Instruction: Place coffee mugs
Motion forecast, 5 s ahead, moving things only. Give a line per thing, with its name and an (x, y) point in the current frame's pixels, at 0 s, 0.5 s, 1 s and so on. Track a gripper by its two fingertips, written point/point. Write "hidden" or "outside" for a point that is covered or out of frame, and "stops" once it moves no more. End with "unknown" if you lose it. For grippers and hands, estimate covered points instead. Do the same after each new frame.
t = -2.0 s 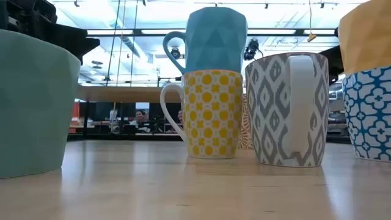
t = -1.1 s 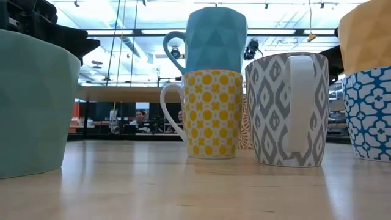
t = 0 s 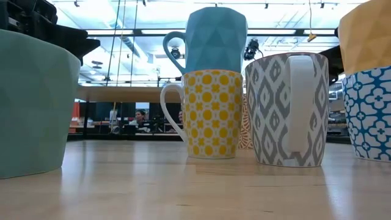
blue faceted mug: (212, 45) (212, 45) (212, 45) (212, 45) (212, 45) (212, 45) (212, 45) (212, 45) (213, 45) (212, 39) (204, 15)
robot's left gripper: (99, 44)/(88, 36) (99, 43)/(88, 36) (96, 11)/outside outside outside (178, 47)/(171, 37) (183, 52)/(179, 43) (182, 48)/(181, 44) (182, 47)/(181, 44) (184, 39)/(183, 37) (180, 7)/(180, 4)

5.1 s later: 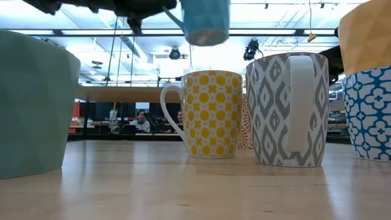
blue faceted mug: (203, 10) (164, 8) (124, 20) (116, 39) (107, 59) (100, 75) (98, 76) (97, 76) stops
robot's left gripper: (176, 1)/outside outside (105, 10)/(106, 10) (88, 34)/(90, 34) (85, 44)/(87, 44) (89, 65)/(90, 65) (86, 69)/(88, 69) (82, 71)/(84, 71) (81, 71)/(83, 72) (78, 70)/(84, 72) (78, 70)/(84, 72)

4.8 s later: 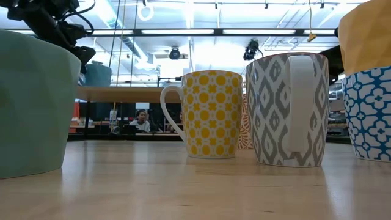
robot's left gripper: (78, 70)/(84, 72) (76, 66)/(83, 67) (81, 60)/(87, 60) (93, 51)/(97, 48) (99, 22)/(97, 11) (98, 13)/outside outside outside (14, 58)/(5, 38) (24, 88)/(17, 74) (48, 92)/(41, 82)

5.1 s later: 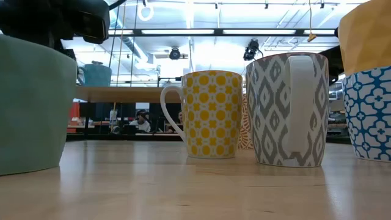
green faceted mug: (23, 104) (52, 102) (103, 91) (120, 85) (107, 119) stops
robot's left gripper: (51, 93)/(46, 85) (85, 97)/(85, 97) (127, 80)/(126, 80) (141, 72)/(140, 72) (133, 103)/(132, 103) (136, 108)/(130, 108) (141, 106)/(128, 107) (157, 59)/(147, 56) (79, 43)/(67, 35) (45, 91)/(33, 92) (71, 102)/(70, 105)

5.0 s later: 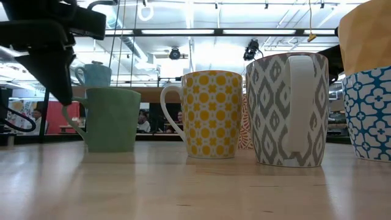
green faceted mug: (108, 119) (108, 119) (108, 119) (108, 118) (125, 89) (150, 56) (137, 56) (133, 66) (130, 73) (127, 76) (126, 76)
robot's left gripper: (71, 102)/(70, 105) (80, 104)/(82, 106) (81, 111)/(82, 115) (81, 112)/(81, 113) (93, 83)/(93, 83) (137, 47)/(137, 47) (119, 50)/(120, 50) (120, 60)/(121, 60) (115, 72)/(117, 72) stops

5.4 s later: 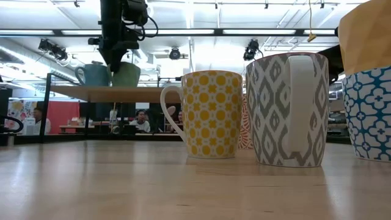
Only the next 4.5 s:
robot's left gripper: (112, 71)/(114, 72) (111, 71)/(115, 72) (111, 69)/(117, 71) (121, 56)/(126, 55) (147, 37)/(151, 33) (151, 28)/(153, 22) stops
robot's right gripper: (307, 59)/(302, 65) (307, 59)/(302, 65) (307, 59)/(302, 64) (305, 32)/(300, 40) (308, 4)/(302, 14) outside/(322, 10) (339, 10)/(329, 25) (347, 34)/(336, 45) (351, 41)/(341, 53) (353, 63)/(349, 67)

